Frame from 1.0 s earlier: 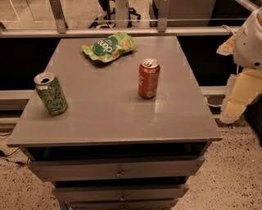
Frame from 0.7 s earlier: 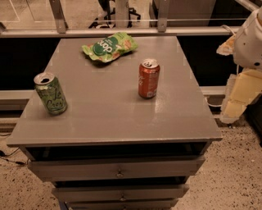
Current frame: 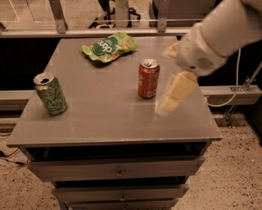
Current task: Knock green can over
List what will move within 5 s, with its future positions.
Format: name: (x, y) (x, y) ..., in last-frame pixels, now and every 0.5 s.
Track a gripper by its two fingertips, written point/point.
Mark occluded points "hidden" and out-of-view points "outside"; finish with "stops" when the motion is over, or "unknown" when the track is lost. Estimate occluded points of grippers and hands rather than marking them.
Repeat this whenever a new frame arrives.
green soda can: (51, 94) (51, 94) (51, 94) (51, 94) (51, 94) (51, 94) (50, 94) (50, 94) (50, 95) (56, 90) (70, 76)
robot gripper: (160, 112)/(164, 54) (135, 105)/(138, 46) (118, 102)/(124, 44) (96, 100)/(104, 45) (78, 105)/(88, 52) (61, 109)/(72, 59) (51, 109)/(61, 65) (44, 106)/(54, 71) (37, 103)/(46, 78) (44, 97)/(53, 73) (60, 84)/(67, 59)

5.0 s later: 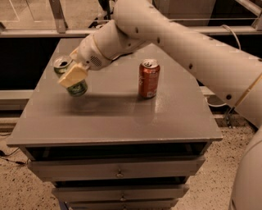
green soda can: (70, 76) (82, 65) (91, 65) (91, 72) (89, 77) (86, 82) (72, 88) (62, 91) (61, 89) (62, 92) (62, 92)
robot gripper: (60, 84)/(67, 59) (75, 75)/(76, 48) (88, 78)/(83, 50) (88, 84)/(83, 56) (87, 90)/(82, 62) (86, 98)/(80, 67) (86, 108)/(70, 67) (87, 113)/(59, 66) (87, 115)/(55, 69) (87, 114)/(58, 68) (94, 102)/(75, 56)

